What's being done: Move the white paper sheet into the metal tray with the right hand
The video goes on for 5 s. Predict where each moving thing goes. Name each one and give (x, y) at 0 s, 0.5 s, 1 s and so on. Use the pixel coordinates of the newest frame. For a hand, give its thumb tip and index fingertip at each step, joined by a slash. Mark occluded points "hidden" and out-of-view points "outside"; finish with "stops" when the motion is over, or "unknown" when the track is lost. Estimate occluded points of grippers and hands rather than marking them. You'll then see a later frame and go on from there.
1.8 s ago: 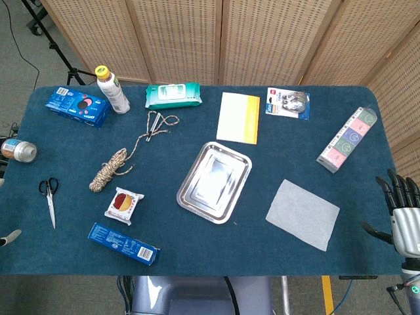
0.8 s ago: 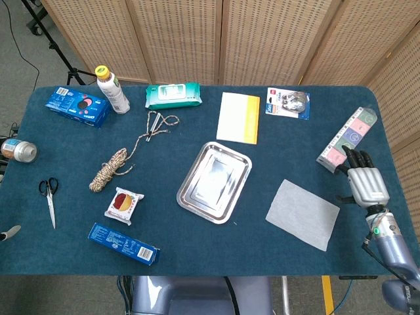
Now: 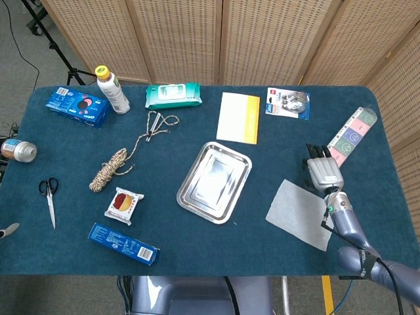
white paper sheet: (303, 215) (303, 215) (303, 215) (304, 215) (303, 214) (278, 198) (252, 187) (234, 185) (226, 184) (221, 184) (220, 183)
right robot hand: (306, 183)/(303, 169) (297, 184)/(294, 171) (292, 186)/(289, 172) (290, 186)/(289, 176) (289, 186)/(289, 177) (265, 176)/(262, 168) (230, 176)/(226, 166) (203, 189)/(195, 182) (195, 199)/(184, 195) (191, 203)/(181, 199) (190, 202)/(178, 199)
left robot hand: (18, 224)/(0, 179) (18, 224)/(0, 179) (16, 223)/(0, 179) (16, 223)/(0, 179) (16, 223)/(0, 179) (14, 224)/(0, 179) (11, 224)/(0, 179) (11, 224)/(0, 179) (10, 224)/(0, 179) (9, 224)/(0, 179) (7, 222)/(0, 179)

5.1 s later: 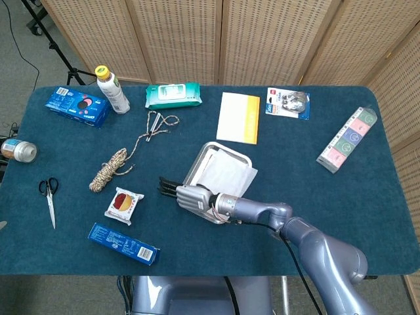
right robot hand: (190, 201)/(177, 198) (186, 202)/(164, 192) (212, 196)/(195, 176) (225, 193)/(214, 179) (230, 194)/(221, 182) (230, 195)/(222, 184) (229, 196)/(221, 184) (227, 194)/(219, 182) (224, 193)/(216, 179) (222, 192)/(213, 179) (226, 196)/(217, 184)
left robot hand: (7, 222)/(0, 179) (8, 222)/(0, 179) (14, 225)/(0, 179) stops

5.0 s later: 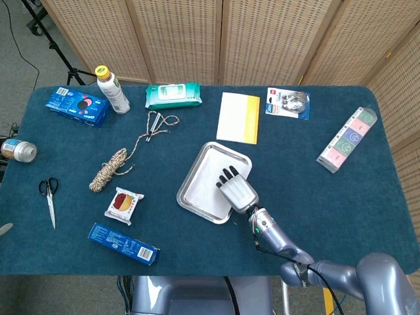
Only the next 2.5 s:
right robot hand: (226, 196)/(217, 184) (226, 195)/(218, 183) (226, 193)/(217, 181) (223, 195)/(213, 182) (219, 196)/(200, 168) (256, 188)/(241, 148)

